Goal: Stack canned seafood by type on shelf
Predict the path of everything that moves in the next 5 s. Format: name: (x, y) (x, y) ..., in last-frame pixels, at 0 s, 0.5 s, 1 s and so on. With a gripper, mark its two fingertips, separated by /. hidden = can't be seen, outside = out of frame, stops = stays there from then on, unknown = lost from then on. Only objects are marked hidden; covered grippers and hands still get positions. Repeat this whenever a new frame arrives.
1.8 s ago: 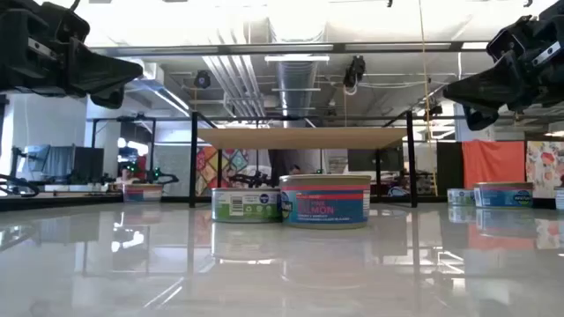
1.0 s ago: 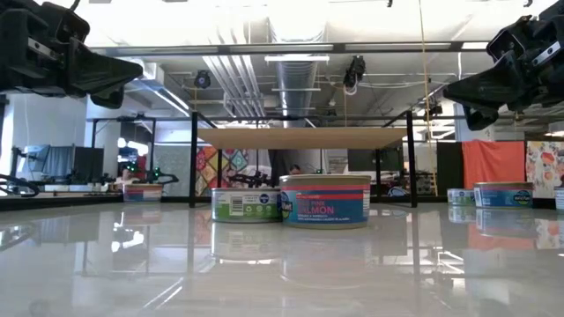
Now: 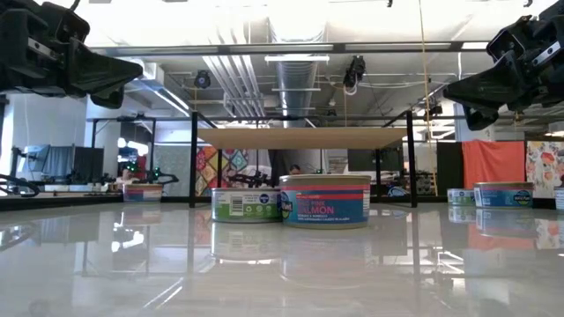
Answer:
blue and pink salmon can: (325, 202) (325, 202) (325, 202) (325, 202) (325, 202) (324, 202) (320, 202) (316, 202) (312, 198) (298, 203) (283, 203)
robot's left gripper: (141, 72)/(141, 72) (141, 72)/(141, 72) (141, 72)/(141, 72) (141, 72)/(141, 72) (141, 72)/(141, 72) (141, 72)/(141, 72) (141, 72)/(141, 72) (141, 72)/(141, 72) (141, 68)/(141, 68) (104, 9)/(104, 9) (126, 12)/(126, 12)
robot's right gripper: (449, 100)/(447, 102) (447, 94)/(445, 94) (430, 75)/(429, 77) (428, 80)/(427, 83) (449, 132)/(447, 136) (439, 175)/(427, 182) (370, 199)/(369, 201) (321, 192)/(337, 194) (326, 186)/(333, 188) (331, 187)/(309, 190) (322, 163)/(292, 169)

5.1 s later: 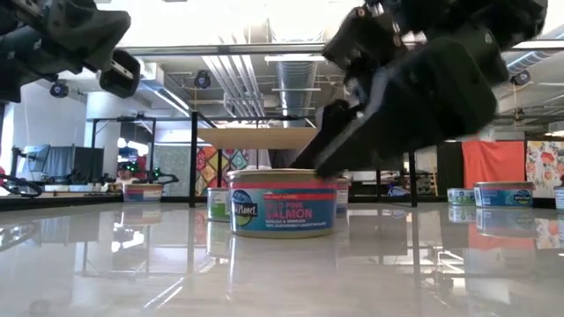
blue and pink salmon can: (282, 203) (282, 203) (282, 203) (284, 203) (305, 203) (317, 203) (319, 204) (322, 205) (326, 205) (325, 197) (344, 69)
robot's left gripper: (130, 21)/(130, 21) (144, 37)/(144, 37) (149, 106)/(149, 106) (192, 198)/(184, 198) (256, 190)/(238, 192) (241, 179)/(231, 185) (260, 188)/(246, 193) (242, 194)/(229, 198) (280, 217)/(277, 227) (284, 211)/(282, 219) (224, 131)/(217, 129)
robot's right gripper: (317, 139)/(289, 152) (364, 115)/(343, 139) (394, 133)/(376, 157) (377, 188)/(367, 198) (375, 198)/(362, 194) (379, 196)/(365, 190) (366, 191)/(352, 176) (409, 188)/(377, 184) (330, 198)/(325, 196) (320, 189)/(315, 190) (355, 47)/(337, 80)

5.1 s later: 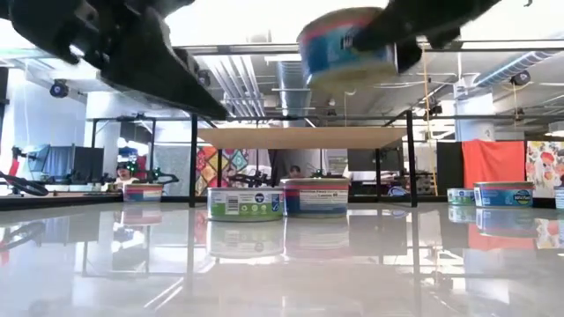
blue and pink salmon can: (347, 50) (339, 81) (337, 118) (337, 119) (337, 119) (336, 119) (340, 120) (341, 120) (338, 120) (342, 123) (344, 124)
robot's left gripper: (223, 115)/(217, 109) (232, 69)/(230, 57) (276, 66)/(279, 60) (322, 83)/(324, 81) (338, 113)/(340, 110) (334, 128)/(337, 126) (340, 117)/(343, 115) (324, 59)/(325, 54) (277, 39)/(277, 34) (250, 44)/(249, 39) (245, 33)/(243, 29)
robot's right gripper: (355, 35)/(340, 66) (333, 85)/(338, 93) (333, 121)/(338, 128) (336, 127)/(339, 133) (336, 129)/(339, 135) (347, 125)/(349, 130) (354, 82)/(359, 89) (339, 100)/(345, 106) (329, 116)/(331, 119) (335, 124)/(336, 124) (335, 98)/(337, 99)

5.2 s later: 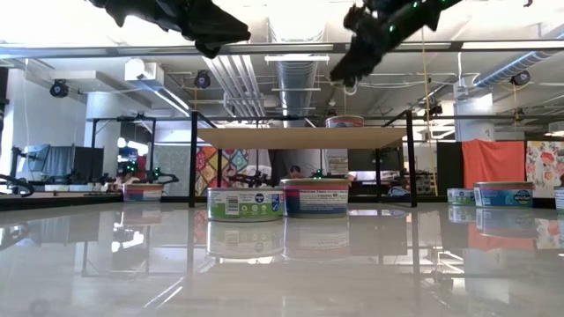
blue and pink salmon can: (315, 198) (315, 198) (315, 198) (310, 193) (334, 197) (350, 202) (337, 202) (325, 202) (328, 202) stops
green tuna can: (245, 205) (245, 205) (219, 205) (163, 205) (154, 205) stops
robot's left gripper: (250, 34)/(247, 29) (239, 65)/(235, 59) (236, 188)/(237, 188) (158, 138)/(157, 136) (202, 118)/(201, 113) (275, 170)/(277, 171) (252, 184)/(250, 183) (233, 184)/(232, 186) (263, 187)/(263, 188) (280, 207)/(280, 208) (283, 221)/(282, 222)
robot's right gripper: (328, 73)/(328, 77) (342, 75)/(339, 81) (299, 124)/(306, 128) (279, 178)/(290, 176) (339, 114)/(333, 126) (431, 178)/(420, 177) (374, 173)/(373, 165) (431, 194)/(417, 184) (391, 195)/(390, 190) (342, 186)/(352, 188) (341, 191)/(345, 193)

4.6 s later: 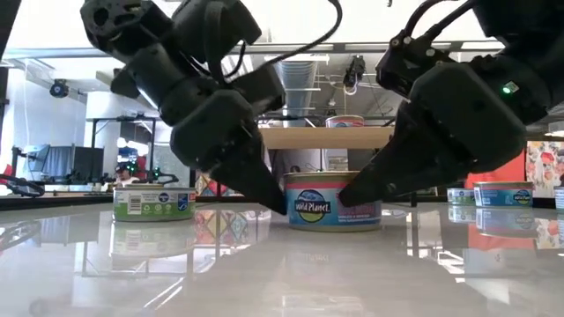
blue and pink salmon can: (333, 202) (331, 202) (334, 202) (328, 202) (321, 202) (316, 202) (316, 202) (317, 182) (318, 137) (362, 46) (343, 67)
robot's left gripper: (287, 213)/(287, 214) (271, 218)/(269, 218) (248, 216)/(246, 218) (281, 194)/(281, 197) (282, 213)/(281, 216) (277, 217)/(277, 220) (277, 217)/(277, 220) (281, 215)/(280, 218) (272, 169)/(271, 169) (211, 45)/(204, 35) (238, 28)/(234, 20)
robot's right gripper: (338, 187)/(348, 190) (346, 194)/(347, 194) (397, 196)/(384, 197) (379, 188)/(395, 193) (305, 198)/(346, 196) (293, 206)/(334, 203) (294, 211)/(332, 206) (278, 200)/(316, 192) (293, 155)/(318, 159) (353, 48)/(356, 65) (337, 77)/(341, 82)

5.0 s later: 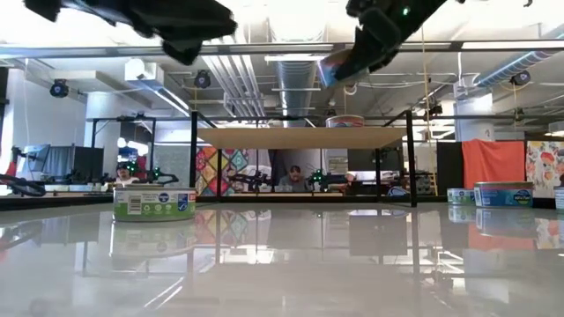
blue and pink salmon can: (343, 67) (347, 92) (348, 93) (349, 105) (347, 114) (348, 116) (355, 116) (359, 115) (357, 115) (348, 116) (347, 116)
robot's left gripper: (238, 28)/(234, 20) (273, 40)/(270, 34) (289, 41)/(288, 37) (335, 71)/(336, 69) (341, 88)/(343, 86) (348, 112)/(350, 110) (350, 120)/(352, 118) (348, 121)/(350, 120) (344, 114)/(346, 112) (355, 113)/(357, 111) (347, 126)/(349, 124)
robot's right gripper: (337, 77)/(341, 82) (343, 99)/(347, 104) (343, 100)/(348, 106) (342, 115)/(350, 119) (339, 123)/(347, 127) (341, 126)/(349, 129) (353, 124)/(360, 128) (360, 127)/(365, 130) (353, 123)/(360, 126) (341, 126)/(350, 129) (346, 124)/(354, 127)

